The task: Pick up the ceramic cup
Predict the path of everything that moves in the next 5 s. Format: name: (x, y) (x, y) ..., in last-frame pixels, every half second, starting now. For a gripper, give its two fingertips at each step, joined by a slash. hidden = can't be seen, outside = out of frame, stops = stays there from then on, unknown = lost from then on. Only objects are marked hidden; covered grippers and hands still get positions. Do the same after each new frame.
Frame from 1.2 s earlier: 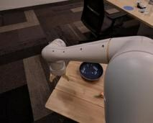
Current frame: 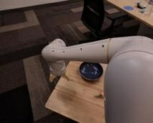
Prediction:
robot's right gripper: (53, 81)/(68, 79) (54, 80)/(69, 79) (54, 80)/(69, 79) (54, 80)/(69, 79) (54, 80)/(69, 79) (54, 80)/(69, 79) (57, 78)/(72, 78) (74, 72)/(89, 73) (82, 69)/(98, 71) (84, 68)/(100, 71) (103, 63)/(117, 68)

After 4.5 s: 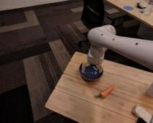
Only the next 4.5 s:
grey ceramic cup: (152, 90) (152, 90) (152, 90) (152, 90) (152, 90) (151, 90) (151, 89) (151, 89) (151, 80) (151, 69)
robot's right gripper: (84, 68)/(100, 71) (103, 63)/(117, 68) (121, 67)/(138, 70) (123, 66)/(140, 69) (137, 69)/outside (142, 74)/outside (142, 78)/outside (145, 83)/outside (152, 72)/outside (151, 62)/(152, 62)

